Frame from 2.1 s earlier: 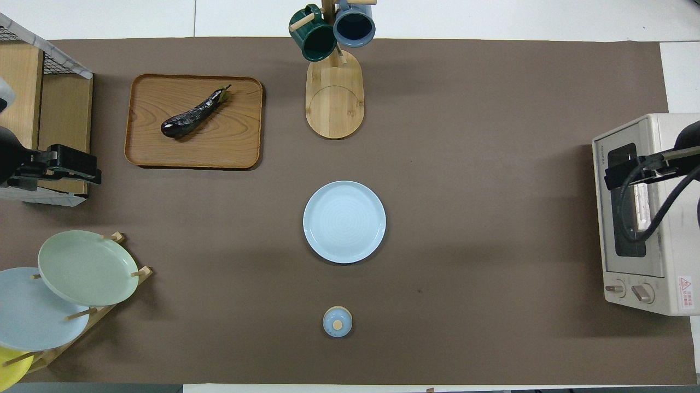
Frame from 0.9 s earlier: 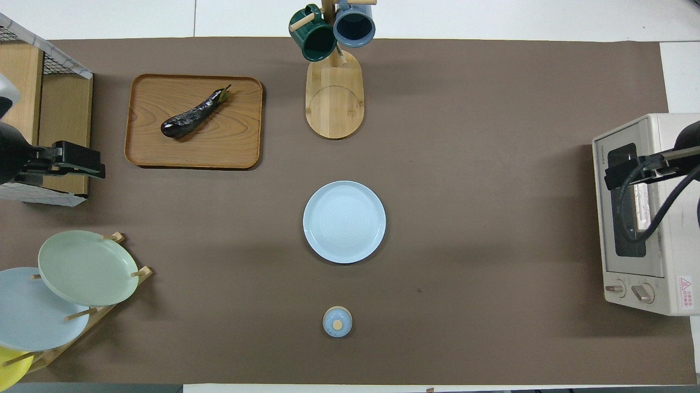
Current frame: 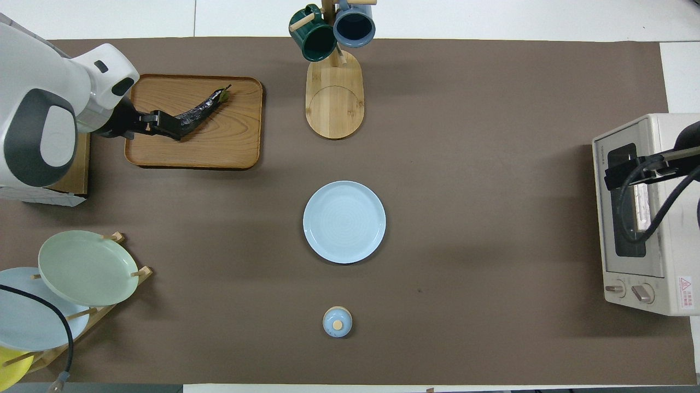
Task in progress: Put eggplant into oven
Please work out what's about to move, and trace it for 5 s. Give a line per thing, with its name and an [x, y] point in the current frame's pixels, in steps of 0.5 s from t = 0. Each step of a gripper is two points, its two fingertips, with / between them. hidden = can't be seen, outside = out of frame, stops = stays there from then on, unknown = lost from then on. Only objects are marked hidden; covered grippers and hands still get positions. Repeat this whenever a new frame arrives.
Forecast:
dark purple eggplant: [195, 115] [195, 115] [195, 115] [192, 117] [190, 119] [186, 121] [213, 141] [283, 190] [308, 219] [323, 233] [335, 225]
robot's left gripper: [175, 132]/[131, 131] [201, 135]/[163, 123] [199, 122]/[164, 105] [203, 123]/[170, 105] [199, 123]/[177, 111] [192, 125]/[179, 119] [216, 141]/[199, 140] [300, 195]/[283, 197] [314, 221]/[297, 223] [332, 240]/[316, 241] [346, 227]/[330, 230]

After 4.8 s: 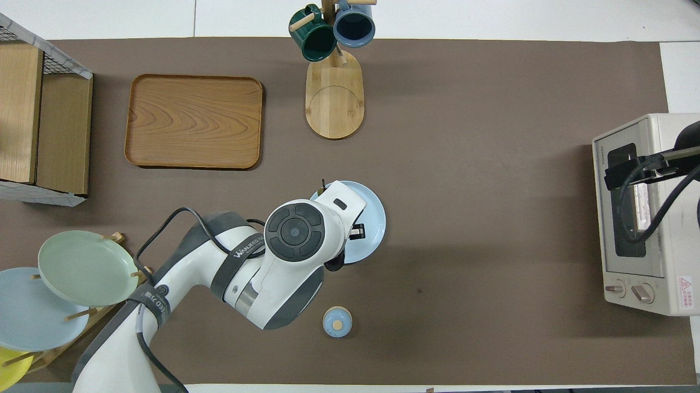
dark purple eggplant: [331, 228] [342, 220] stops
robot's left gripper: [341, 232]/[326, 234] [352, 222]/[337, 224] [354, 218]/[339, 220] [359, 211]/[325, 217] [327, 178]/[285, 188] [248, 139]/[202, 148] [191, 131]/[143, 136] [155, 136]/[104, 142] [96, 169]/[39, 168] [93, 183]/[36, 182] [92, 180]/[35, 178]
robot's right gripper: [672, 170]/[612, 182] [647, 172]/[615, 178] [638, 195]/[638, 195] [633, 195]/[632, 195] [639, 191]/[638, 191] [641, 196]/[640, 196] [603, 189]/[602, 189] [567, 186]/[567, 186] [641, 189]/[640, 190] [640, 203]/[639, 203] [644, 206]/[644, 206]

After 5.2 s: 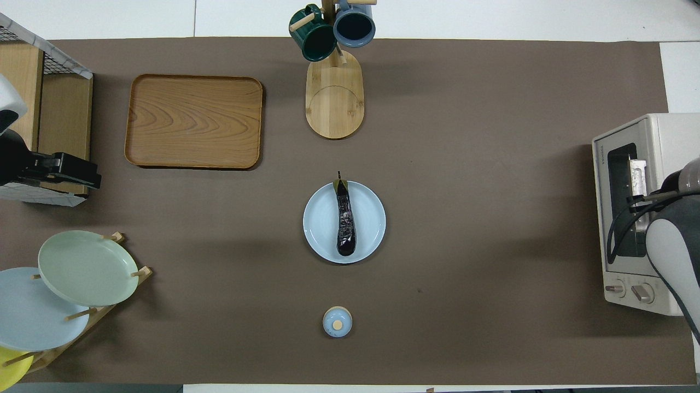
oven door with glass window: [628, 199] [605, 199] [578, 202] [567, 204] stops
robot's right gripper: [643, 206]/[642, 206] [605, 205]/[605, 205] [540, 196]/[539, 196] [526, 197]/[525, 197] [508, 196]/[507, 196] [450, 197]/[435, 198] [403, 188]/[355, 194] [317, 198]/[273, 201] [314, 210]/[283, 214] [318, 222]/[302, 224] [313, 225]/[306, 226]

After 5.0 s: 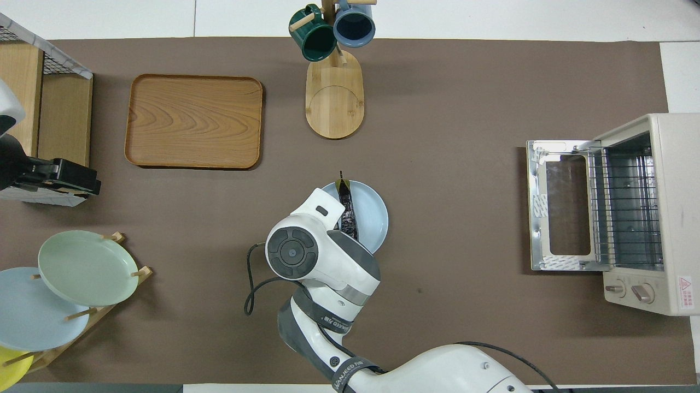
dark purple eggplant: [348, 217] [366, 207] [417, 174] hidden [619, 174] [630, 181] [624, 191] stops
light blue plate: [348, 222] [364, 213] [427, 180] [532, 187] [603, 182] [625, 188] [619, 192] stops
robot's left gripper: [93, 186]/[34, 184] [88, 193]/[29, 190] [89, 198]/[29, 195] [88, 195]/[28, 192] stops
robot's right gripper: [314, 224]/[305, 226] [321, 223]/[319, 224] [383, 183]/[381, 184] [495, 194]/[494, 195] [577, 195]/[576, 195] [592, 203]/[590, 204] [601, 206]/[583, 214] [630, 186]/[583, 205] [656, 181]/[602, 194] [645, 177]/[590, 190] [658, 170]/[602, 181]

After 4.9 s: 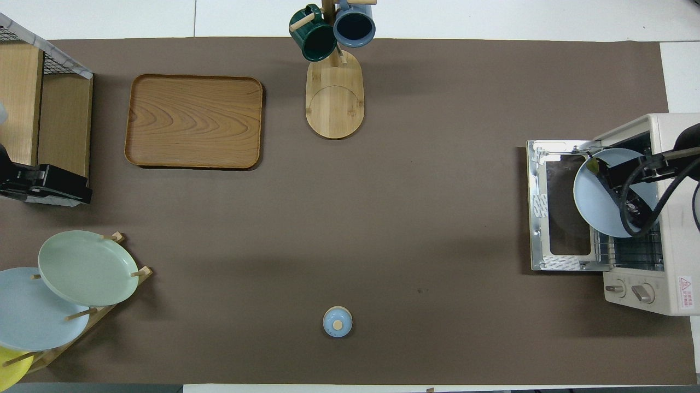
light blue plate: [617, 192] [617, 192] hidden [621, 192] [621, 192] [621, 192] hidden hidden [660, 191] stops
oven door with glass window: [564, 205] [564, 205] [564, 205] [564, 205] [564, 205] [567, 204] [597, 201] [626, 199] stops
robot's right gripper: [669, 171]/[612, 181] [582, 170]/[546, 180] [513, 195]/[513, 195] [512, 202]/[511, 202] [518, 202]/[518, 202] [523, 201]/[523, 201] [558, 185]/[557, 186] [623, 180]/[623, 180] [649, 177]/[648, 177] [642, 174]/[628, 178] [669, 162]/[614, 174]

